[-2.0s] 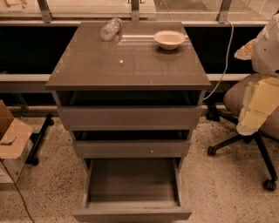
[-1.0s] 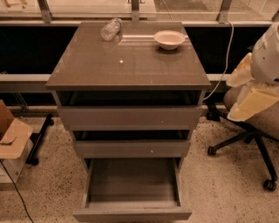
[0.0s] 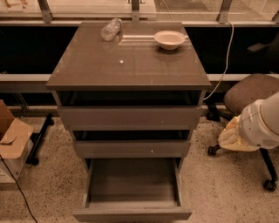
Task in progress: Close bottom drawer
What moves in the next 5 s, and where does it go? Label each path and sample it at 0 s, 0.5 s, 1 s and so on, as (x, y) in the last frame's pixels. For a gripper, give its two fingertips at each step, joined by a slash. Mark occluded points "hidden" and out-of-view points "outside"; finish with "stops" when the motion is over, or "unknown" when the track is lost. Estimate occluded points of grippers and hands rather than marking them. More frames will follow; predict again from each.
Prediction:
robot gripper with yellow fingers: (219, 141)/(221, 145) (216, 146)/(218, 152) (214, 152)/(216, 158) (211, 156)/(214, 162) (208, 157)/(211, 164) (206, 159)/(208, 165) (204, 163)/(207, 169) (201, 172)/(203, 177) (198, 175)/(201, 180) (191, 185)/(194, 190) (187, 194)/(189, 198)

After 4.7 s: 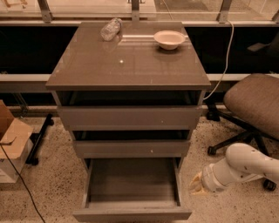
grey drawer: (133, 189) (133, 189) (133, 189) (133, 189) (133, 189) (133, 189) (133, 189) (133, 187) (133, 185) (133, 183) (133, 178)
robot gripper with yellow fingers: (189, 188)/(191, 193) (186, 196)/(188, 201) (183, 204)/(185, 209) (181, 210)/(184, 214) (180, 212)/(182, 216) (175, 215)/(178, 219) (174, 217)/(176, 221) (172, 218)/(174, 221) (169, 218)/(172, 221) (167, 215)/(169, 218) (163, 209)/(165, 213)

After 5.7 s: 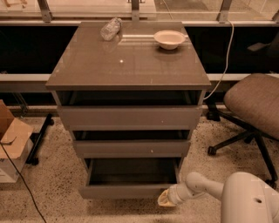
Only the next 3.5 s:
grey drawer: (133, 172) (133, 171) (133, 167) (133, 164) (133, 161) (133, 159) (133, 158) (133, 156)
robot gripper with yellow fingers: (158, 201)/(160, 205) (157, 197)/(159, 200) (156, 192)/(157, 195) (155, 186)/(156, 190) (153, 182)/(155, 186) (154, 177)/(155, 181) (154, 174)/(155, 185) (153, 170)/(156, 193)

